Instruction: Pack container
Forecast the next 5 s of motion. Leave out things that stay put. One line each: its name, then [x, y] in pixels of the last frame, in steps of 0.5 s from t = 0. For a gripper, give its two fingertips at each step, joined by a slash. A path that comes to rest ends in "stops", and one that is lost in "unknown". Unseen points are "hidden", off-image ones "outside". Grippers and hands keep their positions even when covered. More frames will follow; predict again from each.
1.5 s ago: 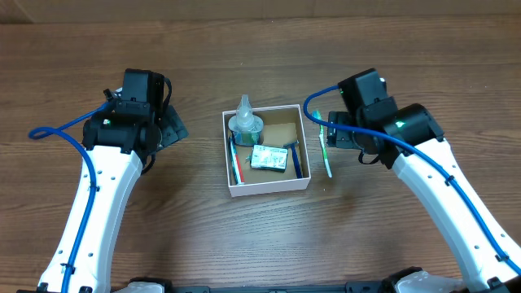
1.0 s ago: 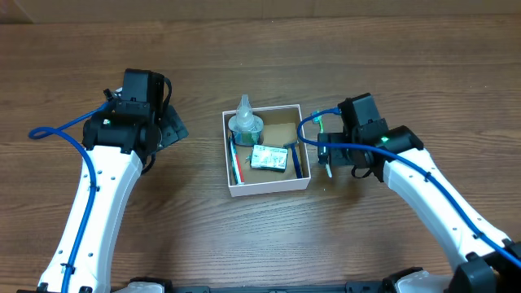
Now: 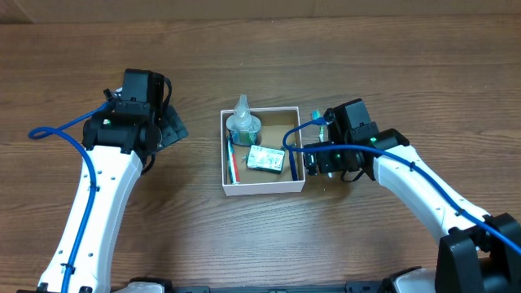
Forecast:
green toothbrush: [323, 144] [323, 144] [323, 144] [329, 143] [331, 142] hidden [335, 140] [312, 152] [292, 160] [288, 156] hidden
robot's right gripper: [305, 162]/[340, 155] [314, 155]/[349, 149] [315, 162]/[345, 158] [331, 157]/[353, 158] [337, 159]/[347, 160] [341, 163]/[345, 164] [350, 152]/[353, 152] [322, 160]/[326, 160] [285, 169]/[289, 169] [278, 157]/[285, 156] [261, 152]/[294, 144]

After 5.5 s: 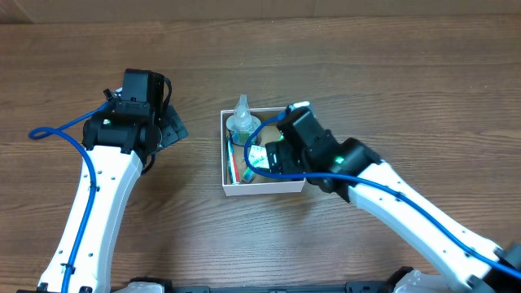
robot's left gripper: [128, 147]/[169, 125] [128, 147]/[169, 125] [128, 147]/[169, 125] [128, 147]/[169, 125] [128, 147]/[169, 125] [128, 147]/[169, 125] [128, 147]/[169, 125] [128, 147]/[169, 125] [127, 147]/[169, 125] [63, 192]/[108, 163] [48, 291]/[90, 276]
robot's right gripper: [273, 153]/[312, 143] [373, 182]/[420, 170] [410, 222]/[453, 206] [416, 203]/[462, 196] [389, 174]/[431, 169] [353, 172]/[393, 166] [349, 174]/[388, 169] stops

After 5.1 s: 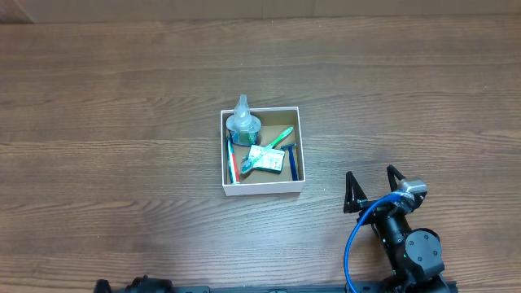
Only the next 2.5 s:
robot's left gripper: outside/[99, 283] [67, 230]/[105, 210] [130, 175]/[172, 168] [135, 176]/[175, 170] stops

